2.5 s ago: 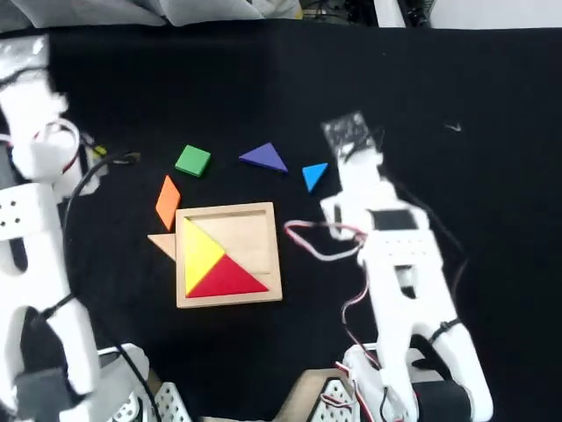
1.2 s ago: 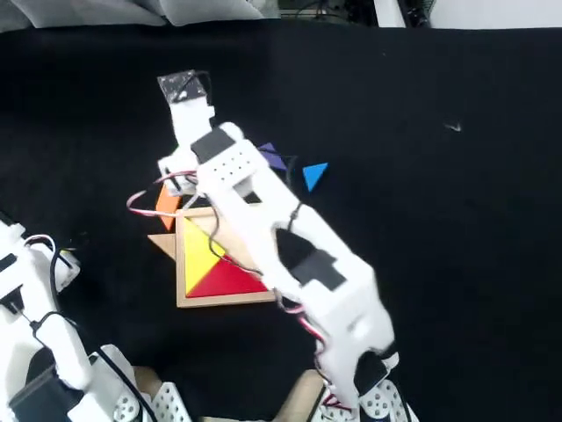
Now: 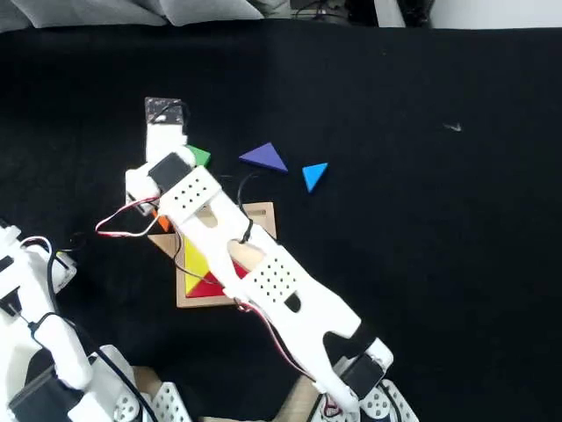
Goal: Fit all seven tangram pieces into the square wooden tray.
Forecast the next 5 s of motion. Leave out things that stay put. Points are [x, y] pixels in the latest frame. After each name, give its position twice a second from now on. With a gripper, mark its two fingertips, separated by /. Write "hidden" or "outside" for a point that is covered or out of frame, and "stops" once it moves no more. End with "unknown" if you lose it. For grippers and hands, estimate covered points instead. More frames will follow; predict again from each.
orange parallelogram: [168, 202] hidden hidden hidden [140, 210] [142, 174] [167, 162] [209, 184] [251, 205] [266, 231] [267, 234]
left gripper: [48, 288]/[55, 280] [39, 297]/[46, 288] [30, 306]/[37, 297] [21, 315]/[28, 306] [22, 313]/[29, 304] [28, 310]/[35, 301] [32, 308]/[39, 299] [33, 306]/[40, 297] stops
right gripper: [166, 210]/[165, 186] [162, 213]/[157, 189] [157, 215]/[149, 192] [153, 218]/[140, 195] [147, 216]/[139, 201] [155, 187]/[148, 177] [185, 181]/[179, 171] [223, 202]/[218, 191] [261, 222]/[257, 211] [271, 240]/[268, 229] [272, 242]/[269, 230]

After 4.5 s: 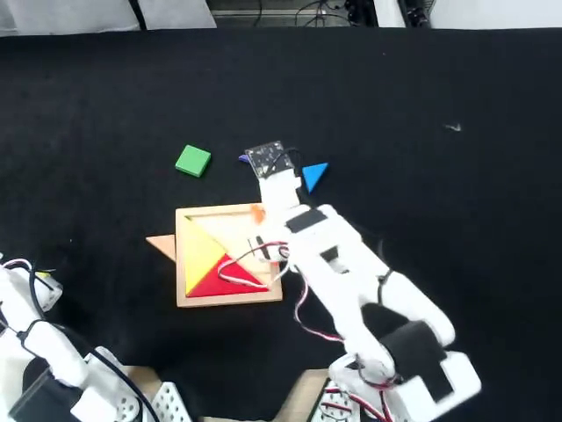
orange parallelogram: [266, 231] [267, 234] [268, 236] hidden hidden [260, 248] [259, 249] [258, 251] [253, 252] [249, 253] [249, 254]
right gripper: [271, 240]/[268, 229] [272, 242]/[269, 230] [272, 244]/[269, 232] [263, 252]/[258, 241] [261, 253]/[255, 243] [264, 251]/[259, 240] [263, 251]/[257, 238] [261, 251]/[254, 236] [256, 254]/[246, 234] [240, 242]/[227, 221] [232, 235]/[220, 216]

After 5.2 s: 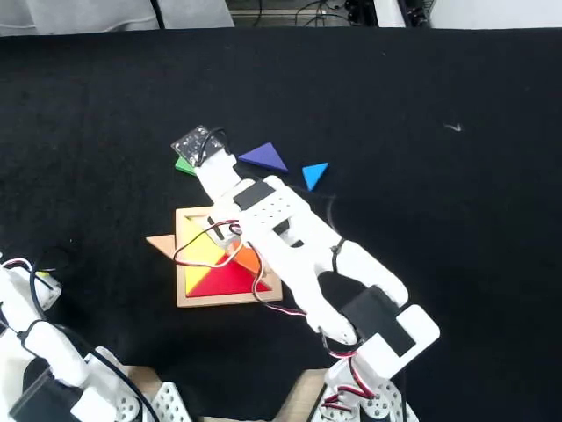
orange parallelogram: [249, 254] [249, 254] [253, 258] [257, 261] [262, 265] stops
right gripper: [232, 236]/[220, 217] [231, 236]/[220, 220] [237, 239]/[227, 223] [243, 241]/[233, 226] [249, 244]/[239, 229] [254, 215]/[244, 199] [260, 187]/[250, 170] [265, 171]/[253, 151] [269, 170]/[252, 150] [269, 166]/[254, 151] [267, 162]/[258, 154]

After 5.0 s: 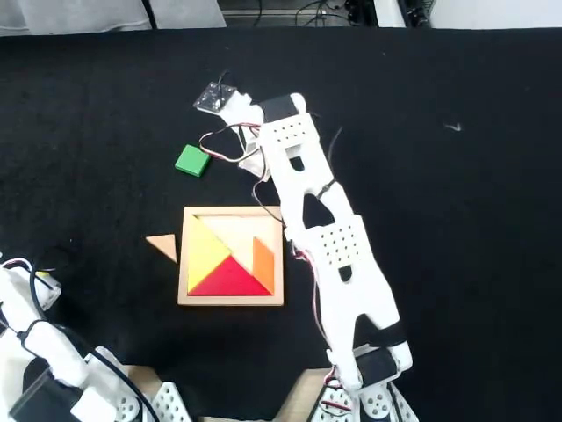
purple triangle: hidden hidden hidden [272, 216] [263, 229] [261, 228] [261, 228] hidden hidden hidden hidden
right gripper: [267, 162]/[258, 154] [271, 149]/[263, 140] [275, 149]/[268, 141] [269, 208]/[262, 199] [258, 229]/[252, 219] [258, 230]/[251, 219] [259, 233]/[249, 216] [254, 232]/[243, 216] [249, 232]/[238, 215] [245, 236]/[234, 219] [243, 244]/[233, 228]

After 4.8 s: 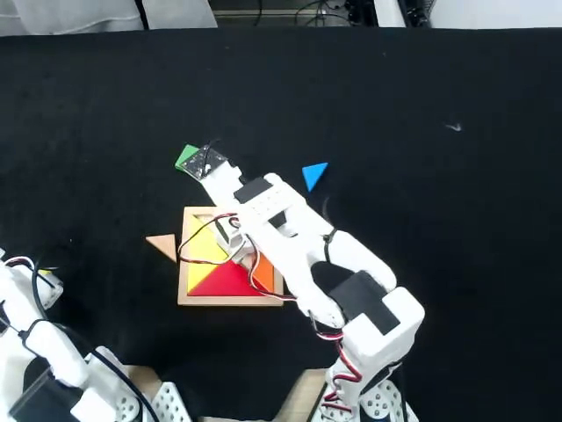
orange parallelogram: [263, 266] [263, 266] [263, 266] [263, 266] [271, 263] [278, 261] stops
purple triangle: hidden hidden [261, 228] [261, 228] [267, 226] [272, 224] stops
small tan triangle: [165, 245] [165, 245] [165, 245] [163, 255] [169, 270] [177, 278] [177, 278] [177, 278] [177, 278] hidden hidden
square wooden tray: [232, 256] [232, 256] [232, 256] [232, 256] [239, 256] [247, 256] stops
large yellow triangle: [205, 254] [205, 254] [205, 254] [205, 254] [212, 255] [219, 256] stops
large red triangle: [230, 281] [230, 281] [230, 281] [230, 281] [239, 281] [248, 281] stops
left gripper: [37, 302]/[44, 294] [47, 297]/[54, 288] [114, 227]/[115, 211] [133, 243]/[136, 221] [158, 263]/[164, 236] [160, 265]/[169, 240] [161, 279]/[179, 262] [162, 280]/[183, 266] [168, 279]/[189, 269] [176, 275]/[189, 269] [180, 258]/[188, 255]
right gripper: [244, 249]/[234, 233] [242, 236]/[233, 220] [313, 208]/[307, 193] [313, 206]/[308, 190] [313, 204]/[308, 188] stops

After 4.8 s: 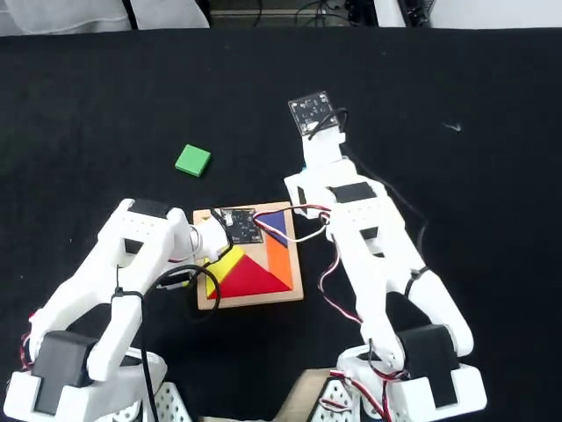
left gripper: [180, 272]/[189, 269] [180, 238]/[188, 233] [221, 221]/[224, 212] [243, 232]/[244, 224] [261, 242]/[260, 233] [262, 244]/[261, 235] [264, 246]/[263, 236] [264, 247]/[263, 236] [262, 246]/[259, 230] [254, 234]/[249, 217] [250, 236]/[246, 220]
right gripper: [313, 204]/[308, 188] [323, 201]/[319, 186] [344, 200]/[342, 185] [376, 198]/[377, 182] [401, 195]/[405, 179] stops

